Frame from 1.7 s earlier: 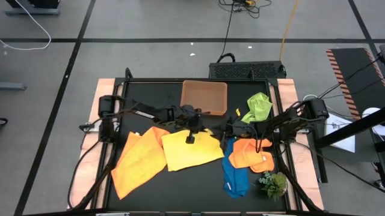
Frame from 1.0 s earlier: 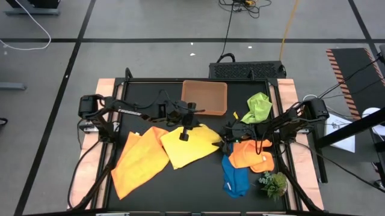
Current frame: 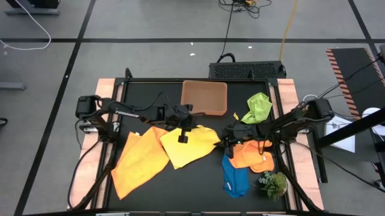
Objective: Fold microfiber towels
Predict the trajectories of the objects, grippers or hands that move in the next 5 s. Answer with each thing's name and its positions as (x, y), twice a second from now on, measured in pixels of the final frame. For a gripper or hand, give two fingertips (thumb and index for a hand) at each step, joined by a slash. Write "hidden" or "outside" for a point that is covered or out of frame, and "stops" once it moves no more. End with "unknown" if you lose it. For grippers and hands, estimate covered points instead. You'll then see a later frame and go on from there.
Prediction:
yellow microfiber towel: (189, 145) (197, 156) (205, 166) (203, 152) (201, 147) (199, 148) (198, 150) stops
left gripper: (199, 128)/(199, 127) (193, 144)/(193, 143) (188, 160)/(188, 159) (185, 141)/(185, 140) (182, 133)/(182, 132) (181, 139)/(181, 137) (182, 150)/(182, 148) (183, 159)/(183, 156) (184, 158)/(185, 151) (183, 151)/(183, 148) (182, 148)/(182, 147)
right gripper: (213, 145)/(214, 143) (219, 154)/(220, 152) (226, 163)/(226, 161) (220, 142)/(220, 140) (216, 135)/(216, 133) (216, 141)/(216, 138) (216, 150)/(216, 145) (215, 154)/(215, 147) (209, 144)/(211, 135) (207, 141)/(209, 133) (206, 139)/(207, 132)

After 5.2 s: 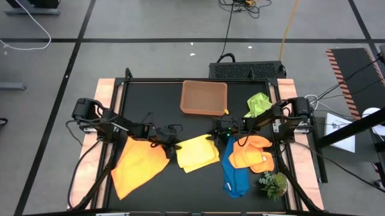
yellow microfiber towel: (197, 152) (198, 152) (200, 114) (202, 102) (202, 100) (200, 99) stops
left gripper: (182, 148)/(182, 147) (180, 149)/(180, 148) (185, 113)/(185, 112) (186, 92)/(186, 91) (188, 91)/(188, 90) (186, 97)/(188, 89) (183, 98)/(186, 86) (182, 91)/(183, 80) (178, 121)/(178, 115) (174, 143)/(174, 136) (170, 149)/(171, 143)
right gripper: (206, 139)/(207, 133) (205, 136)/(205, 134) (212, 111)/(212, 110) (217, 94)/(217, 93) (218, 93)/(218, 92) (217, 102)/(219, 92) (218, 105)/(220, 92) (218, 96)/(221, 88) (219, 131)/(220, 122) (218, 146)/(219, 139) (230, 154)/(233, 147)

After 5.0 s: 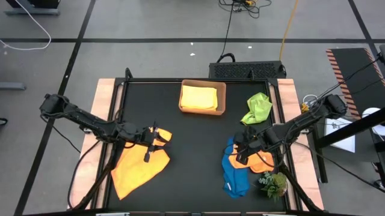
orange microfiber towel: (252, 154) (253, 155) (238, 150) (223, 146) (208, 141) stops
left gripper: (170, 149)/(171, 143) (170, 149)/(171, 143) (175, 150)/(176, 144) (180, 151)/(182, 145) (186, 152)/(187, 146) (188, 147)/(189, 141) (189, 143)/(188, 137) (191, 144)/(190, 137) (193, 144)/(191, 137) (195, 145)/(193, 141) (192, 146)/(192, 144)
right gripper: (230, 154)/(233, 147) (236, 150)/(236, 148) (229, 145)/(229, 143) (222, 140)/(222, 138) (215, 134)/(215, 133) stops

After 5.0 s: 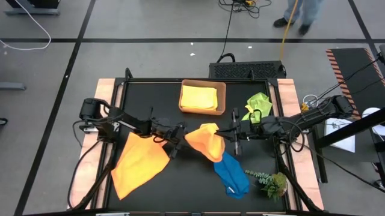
orange microfiber towel: (208, 141) (202, 142) (197, 143) (191, 145) (177, 142) (178, 143) (179, 143) (180, 143) (180, 143) (180, 140) (180, 137)
blue microfiber towel: (230, 171) (230, 171) (230, 171) (230, 171) (230, 171) (230, 171) (231, 169) (231, 165) (250, 146) stops
left gripper: (192, 146)/(192, 144) (182, 140)/(182, 139) (172, 135)/(172, 134) (161, 130)/(161, 128) (153, 132)/(153, 127) (154, 133)/(158, 128) (155, 133)/(162, 130) (156, 133)/(163, 130) (156, 133)/(163, 130) (163, 123)/(167, 121) (170, 113)/(171, 112)
right gripper: (214, 134)/(215, 132) (214, 137)/(215, 135) (214, 141)/(215, 137) (215, 145)/(215, 140) (219, 152)/(217, 147) (222, 147)/(218, 143) (224, 147)/(222, 143) (224, 148)/(223, 145) (245, 130)/(245, 128) (222, 140)/(221, 137) (199, 150)/(197, 146)
passer-by's left hand: outside outside outside (193, 25)/(196, 28) (129, 38)/(132, 42) (98, 65)/(102, 68) (67, 87)/(72, 89) outside outside outside outside

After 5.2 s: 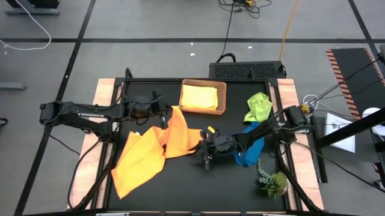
orange microfiber towel: (180, 136) (182, 130) (183, 125) (183, 129) (182, 144) (192, 151) (200, 152) (203, 152) stops
left gripper: (173, 109)/(173, 108) (172, 104)/(172, 103) (172, 104)/(172, 103) (171, 107)/(171, 106) (163, 123)/(163, 122) (176, 144)/(176, 143) (183, 159)/(187, 156) (184, 162)/(189, 160) (185, 157)/(190, 154) stops
right gripper: (190, 154)/(188, 150) (182, 155)/(180, 148) (179, 149)/(179, 143) (180, 148)/(180, 146) (190, 150)/(190, 148) (203, 143)/(202, 142) (212, 140)/(211, 138) (215, 138)/(214, 136) (220, 136)/(223, 131) (215, 148)/(217, 141) (212, 149)/(213, 142)

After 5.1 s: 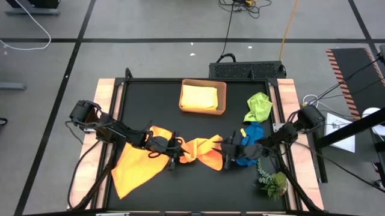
right gripper: (212, 148)/(213, 142) (211, 148)/(212, 141) (213, 149)/(215, 142) (216, 151)/(217, 144) (219, 158)/(219, 149) (216, 148)/(218, 139) (217, 144)/(219, 137) (218, 142)/(220, 136) stops

